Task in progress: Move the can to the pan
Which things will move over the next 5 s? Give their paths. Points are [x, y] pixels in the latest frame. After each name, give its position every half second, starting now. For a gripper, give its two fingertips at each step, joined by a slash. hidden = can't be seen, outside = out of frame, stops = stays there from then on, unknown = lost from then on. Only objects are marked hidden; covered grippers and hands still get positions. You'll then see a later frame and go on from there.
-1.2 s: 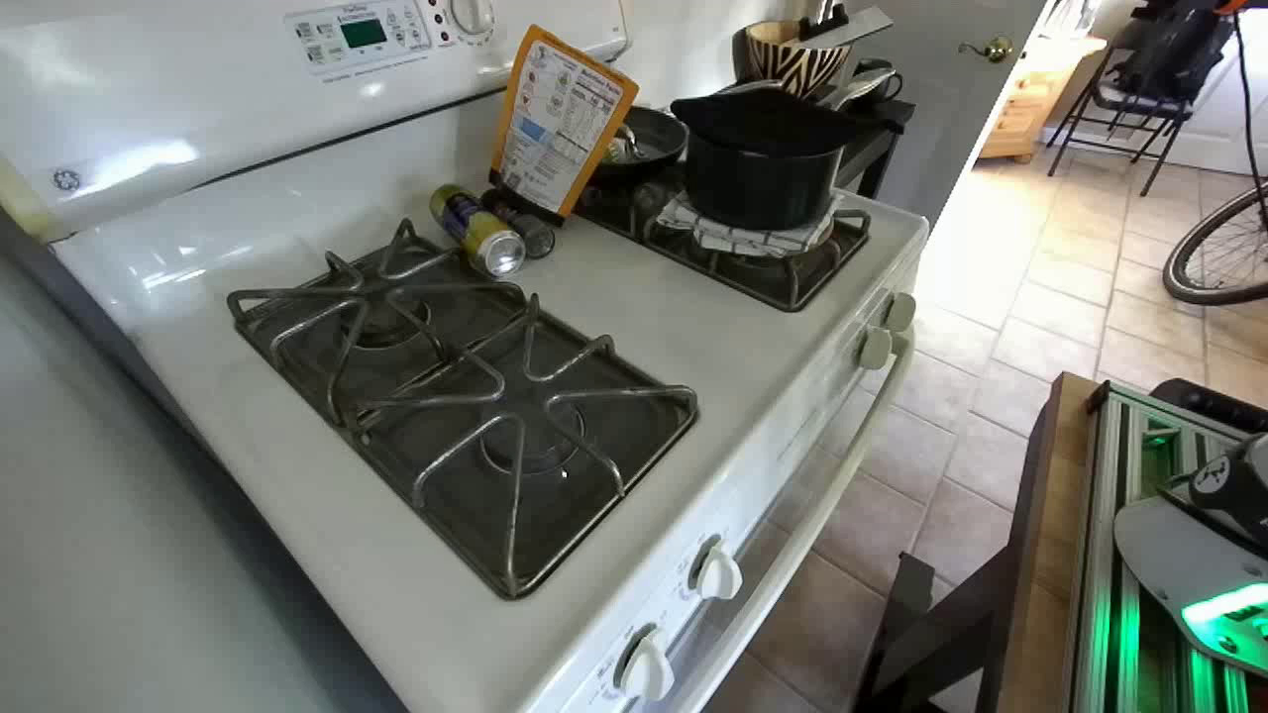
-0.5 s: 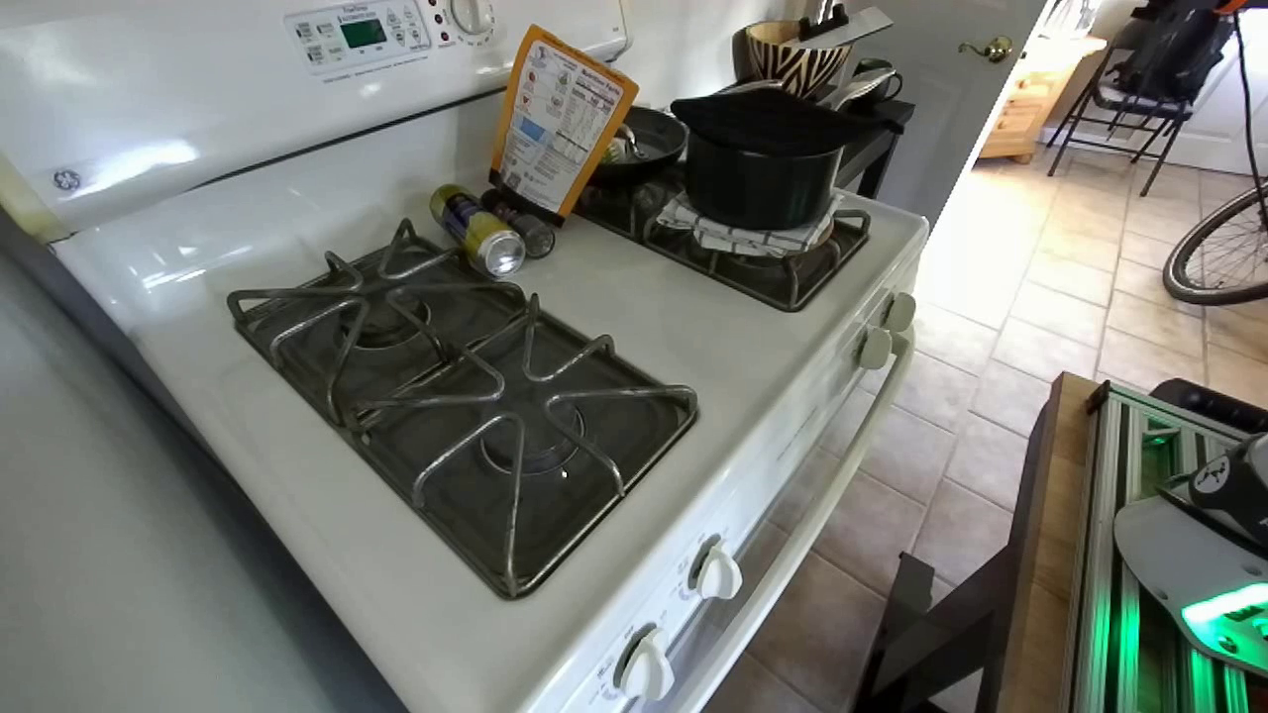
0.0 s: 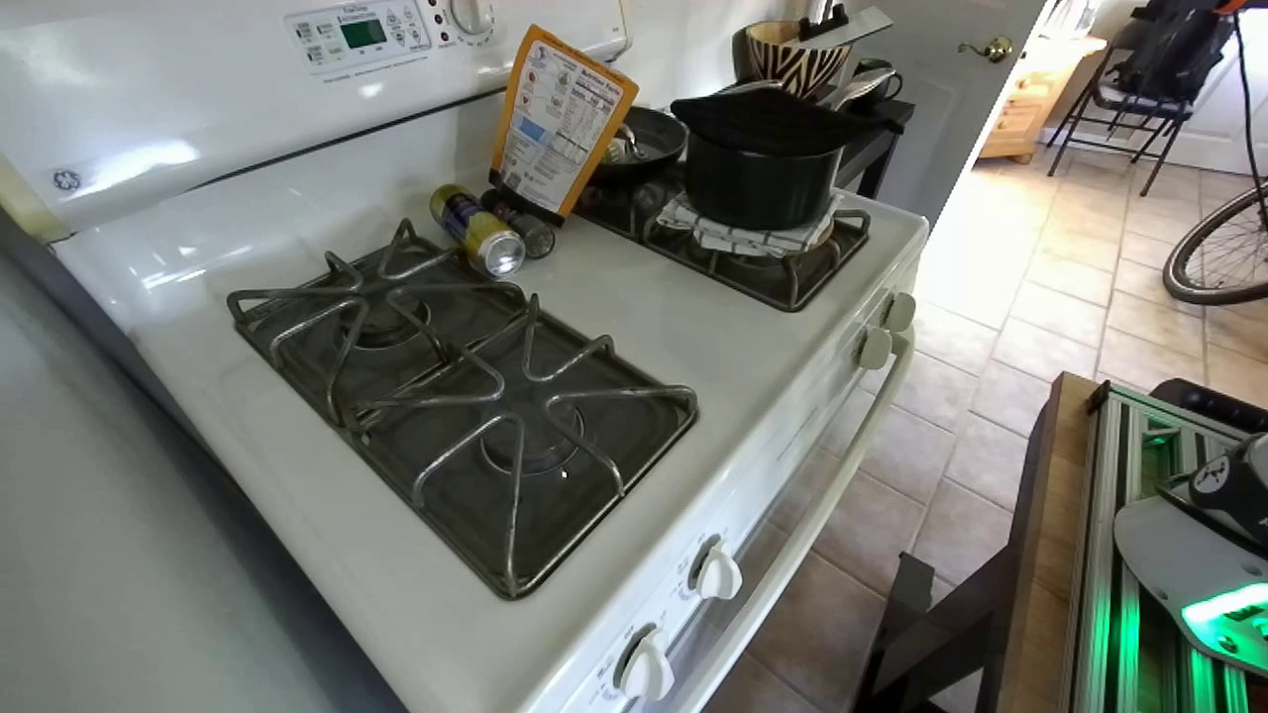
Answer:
yellow drink can: [478, 230] [478, 230] [478, 230] [478, 230] [478, 230] [478, 230] [478, 230] [478, 230] [478, 231] [478, 232] [457, 183]
gripper: outside outside outside [625, 47]/[548, 41] [527, 112]/[445, 119] [505, 117]/[421, 123] [506, 182]/[431, 195] [501, 207]/[430, 224] [506, 221]/[438, 240] [505, 232]/[460, 247] [488, 204]/[442, 218]

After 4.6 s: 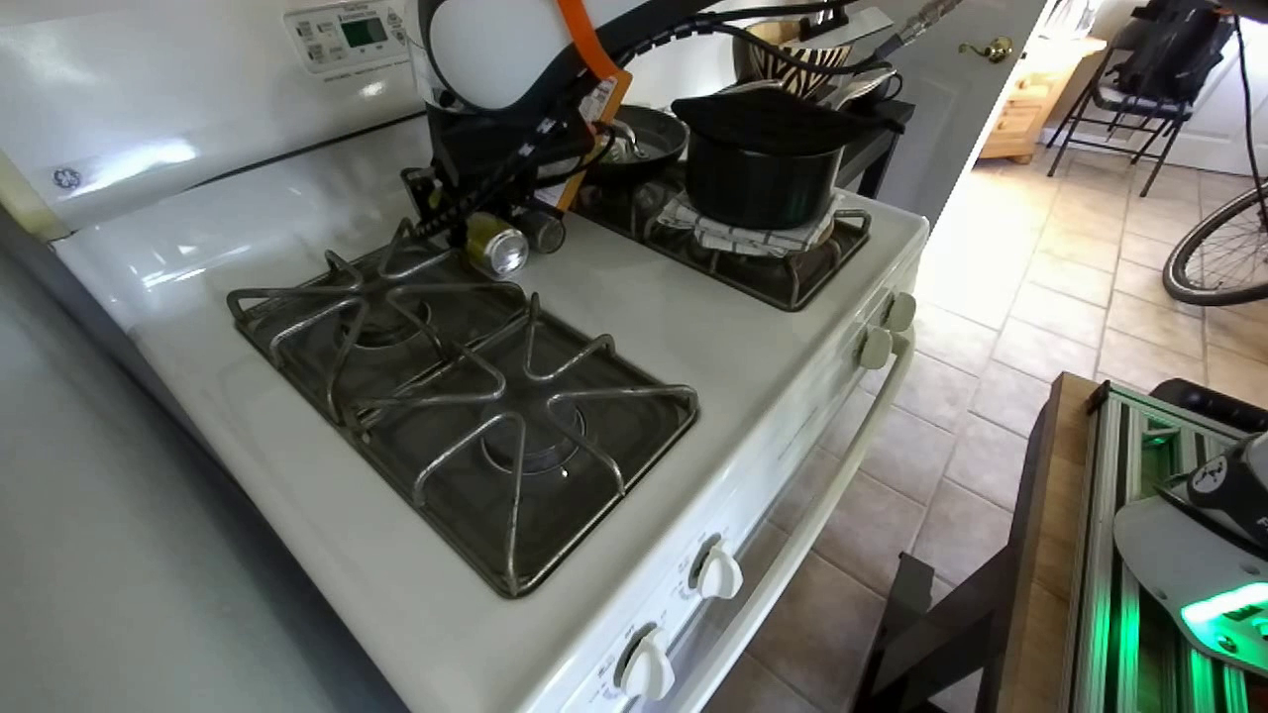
yellow drink can: [478, 232] [452, 170] [425, 109] [512, 38] [571, 26] [620, 29] [668, 32] [664, 53] [637, 75] [624, 89] [621, 98]
gripper: [504, 232]/[460, 247] [481, 186]/[433, 200] [453, 114]/[402, 129] [537, 33]/[491, 40] [644, 26]/[608, 30] [664, 12]/[629, 13] [689, 34]/[661, 42] [681, 50]/[657, 62] [652, 84]/[627, 93] [644, 97]/[619, 105] [633, 106]/[609, 116]

